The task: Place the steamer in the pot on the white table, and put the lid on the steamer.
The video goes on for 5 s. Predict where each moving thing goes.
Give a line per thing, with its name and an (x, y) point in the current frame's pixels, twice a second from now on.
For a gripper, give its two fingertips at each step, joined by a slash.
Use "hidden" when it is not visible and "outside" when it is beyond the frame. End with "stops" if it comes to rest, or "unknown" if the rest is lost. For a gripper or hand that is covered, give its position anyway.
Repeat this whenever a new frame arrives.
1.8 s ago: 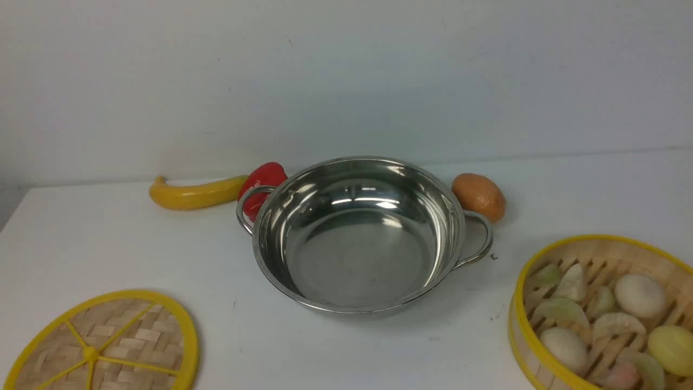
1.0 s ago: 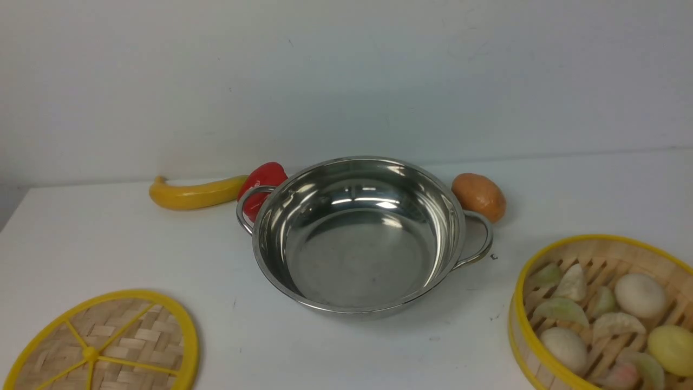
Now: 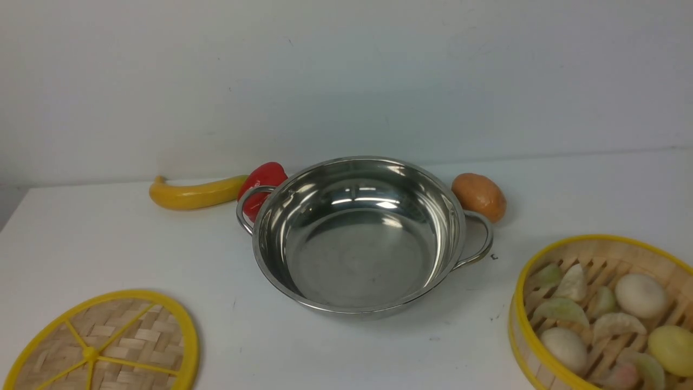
bamboo steamer with dumplings and buns: (617, 327) (617, 327) (617, 327) (617, 327) (617, 327) (617, 327) (617, 327) (617, 327) (617, 327) (620, 326) (613, 270)

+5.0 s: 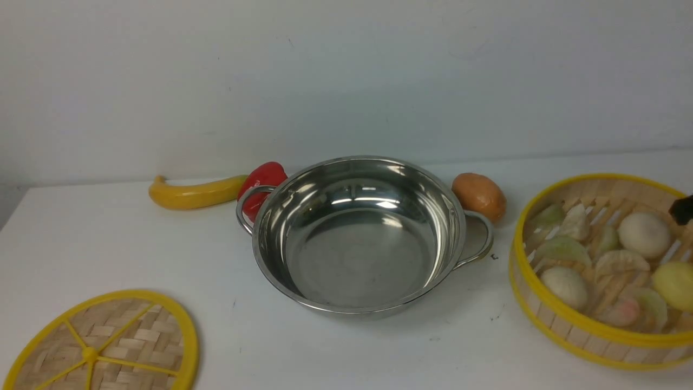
bamboo steamer with dumplings and buns: (613, 270) (592, 202) (537, 179) (465, 180) (391, 174) (369, 194) (375, 205) (378, 213) (380, 216) (377, 225) (369, 235)
robot's right gripper: outside (674, 187)/(678, 187) (619, 156)/(624, 156) (536, 159)/(540, 159) (464, 159)/(468, 159) (440, 176)/(444, 176) (446, 189)/(450, 188) (446, 190)/(449, 190) (448, 190)/(451, 189) (445, 190)/(451, 189) (424, 190)/(444, 187)

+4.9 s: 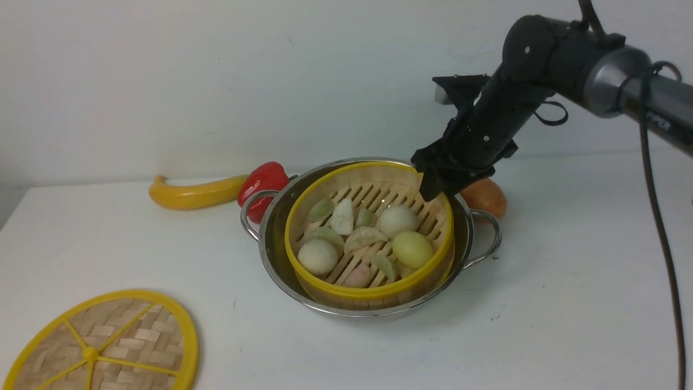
robot's right gripper: (424, 190)/(444, 187) (421, 176)/(440, 172) (429, 179)/(441, 176) (426, 190)/(438, 186) (426, 192)/(438, 189) (421, 183)/(432, 180) (436, 78)/(461, 73) outside outside outside outside

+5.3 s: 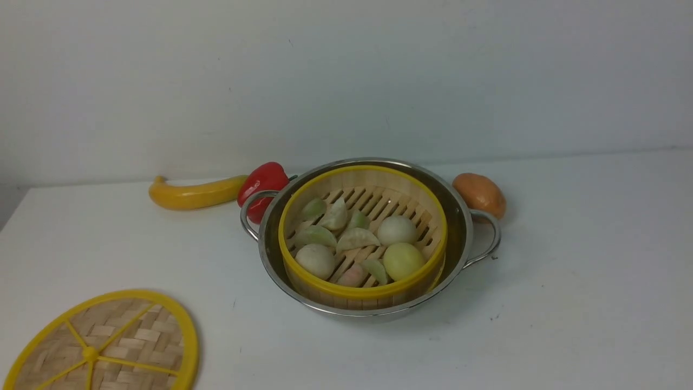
robot's left gripper: outside outside outside outside outside outside outside (40, 381)/(78, 371) (33, 368)/(53, 351) outside/(19, 321) (12, 340)/(64, 332)

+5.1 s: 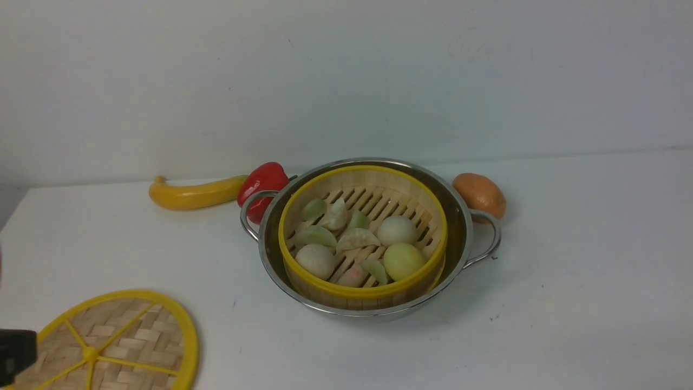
woven bamboo lid with yellow rim: (97, 362) (97, 362) (97, 362) (97, 362) (97, 362) (97, 362) (97, 362) (99, 363) (99, 341) (118, 282) (178, 212)
robot's left gripper: outside/(37, 332) (37, 283)/(83, 292) (52, 301)/(92, 310) (85, 339)/(121, 341) (84, 343)/(120, 345) (93, 340)/(114, 341) (95, 340)/(118, 341) (99, 346)/(119, 347) (101, 337)/(111, 337) (99, 237)/(109, 236) (178, 177)/(188, 177)

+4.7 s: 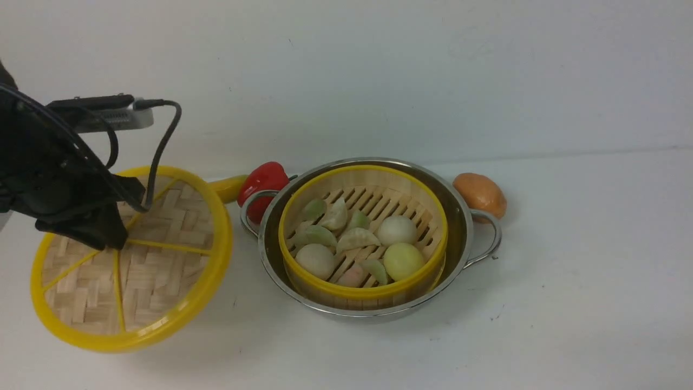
woven bamboo lid with yellow rim: (131, 258) (210, 181) (291, 193) (318, 202) (345, 212) (356, 212) (369, 211) (368, 212) (365, 213) stops
robot's left gripper: (124, 225)/(135, 224) (198, 151)/(208, 152) (279, 161)/(289, 163) (322, 167)/(330, 169) (339, 181)/(348, 185) (351, 182)/(359, 185) (366, 178)/(373, 182) (350, 188)/(358, 192) (353, 180)/(360, 183) (360, 175)/(367, 179) (364, 187)/(371, 191)

